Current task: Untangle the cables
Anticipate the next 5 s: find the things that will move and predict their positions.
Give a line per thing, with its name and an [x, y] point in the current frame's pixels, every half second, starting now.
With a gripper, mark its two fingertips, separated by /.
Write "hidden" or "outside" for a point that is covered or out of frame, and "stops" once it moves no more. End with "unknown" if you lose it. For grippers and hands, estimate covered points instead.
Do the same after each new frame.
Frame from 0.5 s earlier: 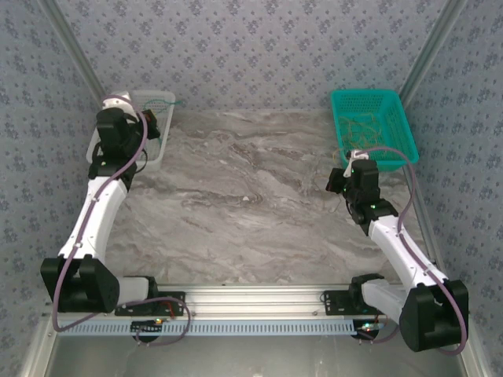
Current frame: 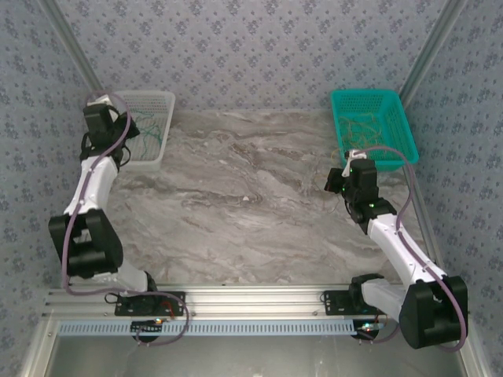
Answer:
yellow cable: [332, 177] [326, 177] [320, 176] [307, 176] [265, 179] [260, 188] [261, 194] [261, 197] [261, 195] [269, 190] [284, 179]
robot's left gripper: [127, 120]/[128, 120] [138, 130]/[139, 129] [148, 148]/[149, 148] [133, 146]/[153, 138] [138, 143]/[163, 135] [148, 167]/[171, 160] [155, 172]/[177, 165] [157, 172]/[179, 166] [158, 172]/[181, 166] [159, 171]/[182, 164] [188, 171]/[212, 169]
robot's right gripper: [333, 171]/[333, 171] [332, 171]/[333, 171] [330, 171]/[331, 171] [310, 165]/[311, 165] [272, 177]/[273, 177] [279, 170]/[279, 170] [268, 196]/[281, 192] [249, 211]/[265, 197] [263, 206]/[281, 190] [272, 194]/[288, 189] [281, 193]/[281, 193]

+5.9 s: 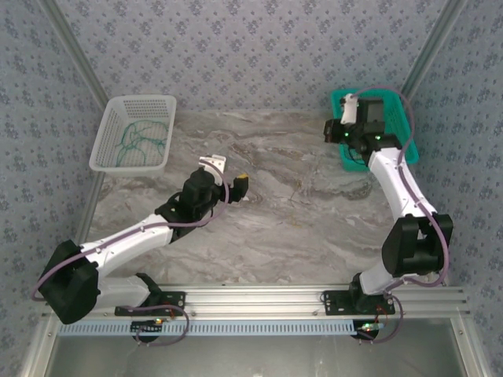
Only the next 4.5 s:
yellow cable: [316, 151] [344, 105] [369, 74] [390, 65] [372, 117] [363, 137] stops
robot's left gripper: [219, 169]/[244, 176] [213, 172]/[238, 178] [212, 175]/[237, 181] [211, 175]/[236, 180] [207, 179]/[232, 184] [203, 180]/[229, 185] [194, 174]/[221, 177] [142, 169]/[172, 163] [129, 196]/[156, 190] [144, 182]/[170, 179]
robot's right gripper: [326, 127]/[327, 127] [364, 90]/[365, 91] [402, 54]/[402, 54] [445, 7]/[446, 8] [390, 105]/[391, 106] [377, 129]/[377, 129] [360, 129]/[376, 134] [354, 138]/[380, 145] [345, 179]/[372, 184] [334, 184]/[361, 184]

